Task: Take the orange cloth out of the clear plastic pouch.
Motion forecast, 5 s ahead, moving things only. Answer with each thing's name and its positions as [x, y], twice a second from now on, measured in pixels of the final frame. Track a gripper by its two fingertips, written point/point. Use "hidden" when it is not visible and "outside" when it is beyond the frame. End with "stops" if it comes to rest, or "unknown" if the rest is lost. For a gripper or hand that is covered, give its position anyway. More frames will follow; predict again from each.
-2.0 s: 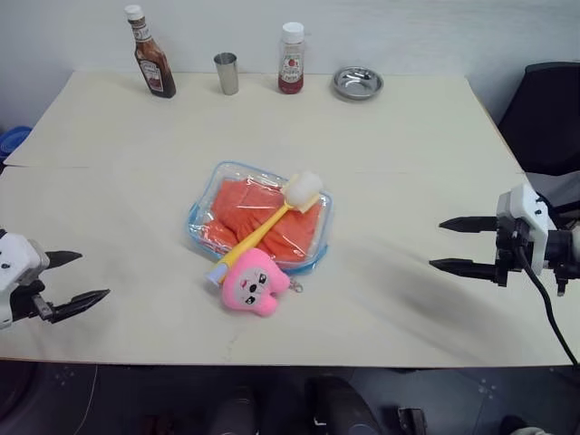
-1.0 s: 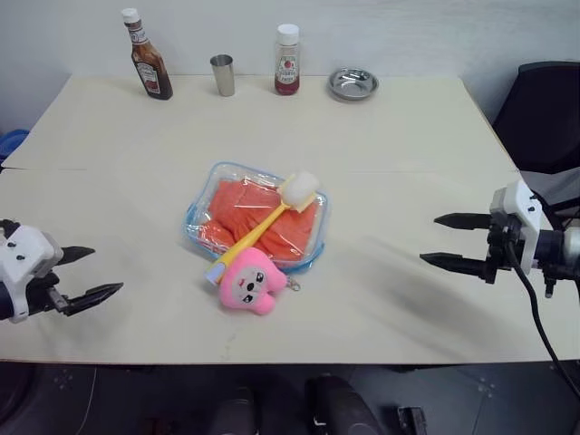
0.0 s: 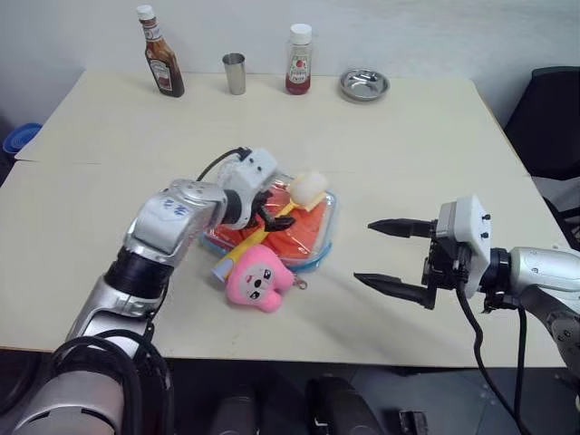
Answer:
yellow sponge brush: [266, 225] [266, 220] [145, 192] [95, 228] [80, 246] [74, 253] hidden [74, 253] stops
clear plastic pouch with blue trim: [261, 217] [261, 217] [261, 217] [261, 217] [261, 217] [262, 217] [266, 217] [256, 241] [250, 243] stops
orange cloth: [263, 218] [263, 218] [263, 218] [263, 218] [263, 218] [264, 218] [266, 217] [256, 239] stops
pink plush keychain: [255, 282] [255, 282] [255, 282] [255, 282] [255, 282] [255, 282] [256, 281] [267, 303] [264, 304] [269, 306] [271, 305]
left gripper: [272, 194]/[295, 220] [282, 211]/[286, 216] [161, 174]/[161, 179] [136, 202]/[139, 221] [153, 211]/[159, 248] [187, 222]/[187, 254] [208, 225]/[207, 230] [205, 264]/[204, 273] [186, 267]/[198, 288] [230, 275]/[241, 298] [263, 284]/[273, 302]
right gripper: [367, 226]/[353, 274] [368, 227]/[353, 275] [344, 223]/[338, 275] [342, 229]/[337, 279] [346, 234]/[340, 282] [352, 237]/[344, 284] [356, 240]/[344, 288] [346, 247]/[340, 297] [351, 251]/[348, 300] [336, 256]/[339, 306] [320, 252]/[327, 301]

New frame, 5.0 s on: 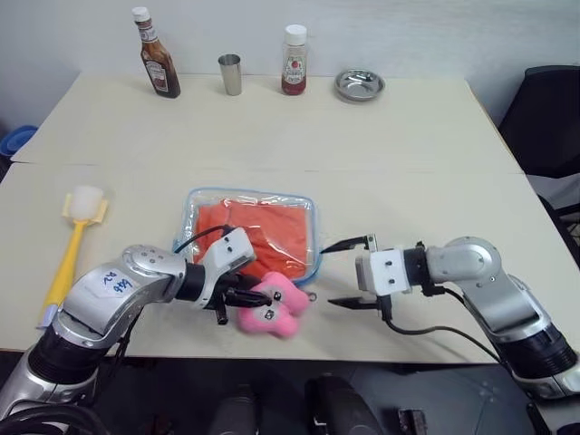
clear plastic pouch with blue trim: [248, 242] [248, 240] [254, 238] [262, 241] [265, 245] [267, 245] [269, 246] [275, 241] [283, 234] [291, 229] [298, 223]
orange cloth: [251, 240] [250, 240] [254, 237] [263, 239] [266, 244] [267, 244] [268, 244] [274, 239] [282, 233] [291, 227] [298, 221]
pink plush keychain: [271, 305] [271, 305] [256, 306] [168, 296] [123, 286] [134, 285] [145, 285] [160, 284] [180, 283] [198, 278] [198, 276]
left gripper: [263, 284]/[273, 302] [266, 291]/[271, 300] [251, 298]/[253, 303] [161, 288]/[163, 292] [127, 274]/[128, 283] [166, 263]/[165, 283] [204, 251]/[201, 283] [219, 258]/[217, 280] [233, 267]/[232, 281] [238, 278]/[240, 291] [251, 260]/[253, 293]
right gripper: [320, 252]/[327, 301] [306, 259]/[312, 283] [306, 269]/[309, 274] [318, 271]/[321, 275] [327, 271]/[331, 283] [333, 267]/[337, 298] [339, 263]/[343, 312] [337, 264]/[339, 307] [330, 263]/[330, 293] [337, 269]/[336, 287] [345, 281]/[345, 300]

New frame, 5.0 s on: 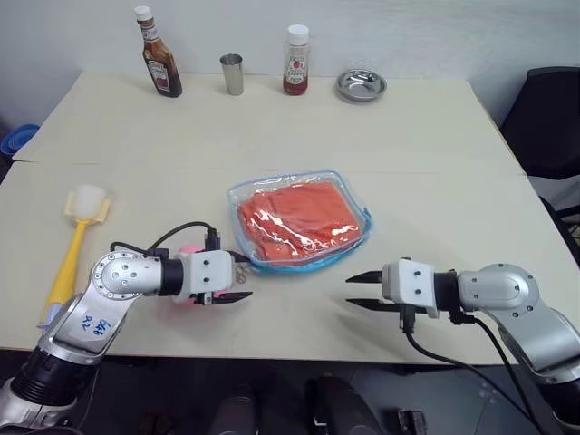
clear plastic pouch with blue trim: [298, 223] [301, 223] [298, 223] [297, 223] [293, 223] [291, 224] [286, 224] [272, 222] [273, 222] [276, 221] [289, 221]
orange cloth: [298, 221] [301, 221] [297, 222] [296, 222] [292, 223] [290, 224] [285, 224] [272, 221] [273, 221] [278, 221] [298, 248]
left gripper: [251, 260]/[253, 293] [260, 241]/[261, 276] [263, 249]/[262, 276] [263, 252]/[263, 268] [262, 254]/[262, 260] [261, 253]/[261, 260] [257, 254]/[257, 262] [255, 257]/[255, 266] [256, 258]/[257, 266] [256, 253]/[256, 261] [245, 241]/[247, 245]
right gripper: [345, 281]/[345, 300] [348, 284]/[348, 304] [344, 272]/[344, 298] [337, 268]/[337, 290] [325, 261]/[324, 278] [307, 241]/[306, 258] [308, 231]/[304, 265] [301, 244]/[297, 255] [299, 247]/[297, 252] [298, 249]/[297, 253] [324, 271]/[324, 275]

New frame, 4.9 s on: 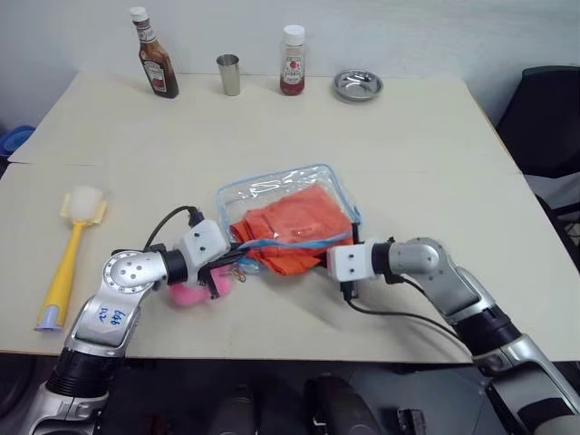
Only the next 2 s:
clear plastic pouch with blue trim: [287, 219] [293, 227] [295, 230] [288, 234] [284, 237]
orange cloth: [293, 230] [332, 303] [402, 305] [413, 268] [419, 247]
left gripper: [248, 245]/[250, 249] [236, 230]/[238, 235] [239, 240]/[242, 246] [241, 259]/[244, 269] [242, 268]/[246, 286]
right gripper: [314, 257]/[314, 262] [368, 306]/[370, 308] [432, 283]/[435, 287] [446, 256]/[450, 266] [458, 246]/[460, 262]

